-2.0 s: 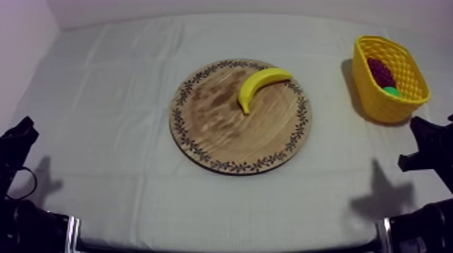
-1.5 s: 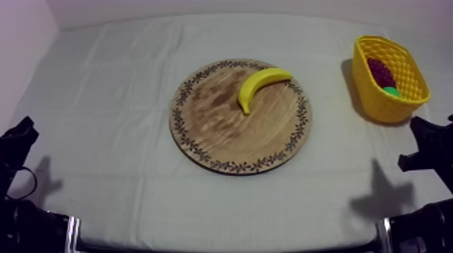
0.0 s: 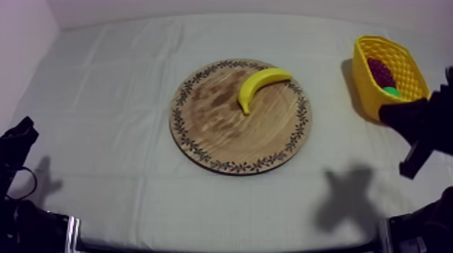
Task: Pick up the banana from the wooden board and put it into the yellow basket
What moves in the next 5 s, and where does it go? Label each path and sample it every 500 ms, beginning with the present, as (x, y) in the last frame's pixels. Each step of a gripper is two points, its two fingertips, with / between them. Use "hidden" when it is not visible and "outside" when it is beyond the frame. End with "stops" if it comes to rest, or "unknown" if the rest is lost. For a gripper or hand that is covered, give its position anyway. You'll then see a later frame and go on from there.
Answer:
robot's right gripper: (383, 109)/(383, 109) (353, 50)/(353, 50) (287, 31)/(288, 31) (279, 43)/(279, 43) (272, 28)/(270, 23) (287, 47)/(273, 7) (282, 83)/(268, 36) (270, 101)/(261, 60) (261, 105)/(255, 67) (256, 96)/(253, 63) (256, 91)/(254, 76)

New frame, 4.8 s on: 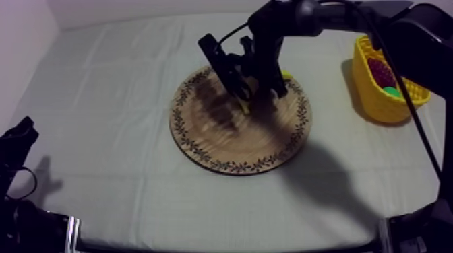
yellow banana: (260, 83) (257, 70) (257, 52) (265, 20) (264, 17) (320, 8) (377, 4) (403, 16) (400, 45) (390, 72) (382, 86)
robot's right gripper: (260, 94)/(257, 71) (256, 90)/(254, 76) (256, 55)/(254, 38) (264, 25)/(262, 6) (264, 22)/(267, 4) outside outside (405, 16)/(419, 16) (395, 55)/(409, 54) (380, 66)/(411, 63) (374, 47)/(409, 41)

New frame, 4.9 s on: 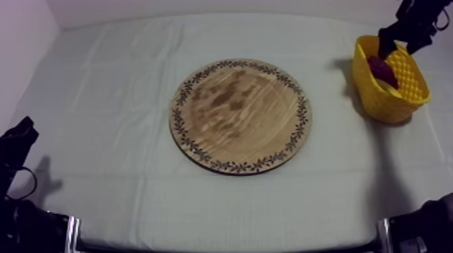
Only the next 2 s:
robot's right gripper: (377, 51)/(411, 47) (370, 37)/(404, 30) (393, 64)/(402, 60) (391, 122)/(391, 122) (395, 131)/(395, 131)

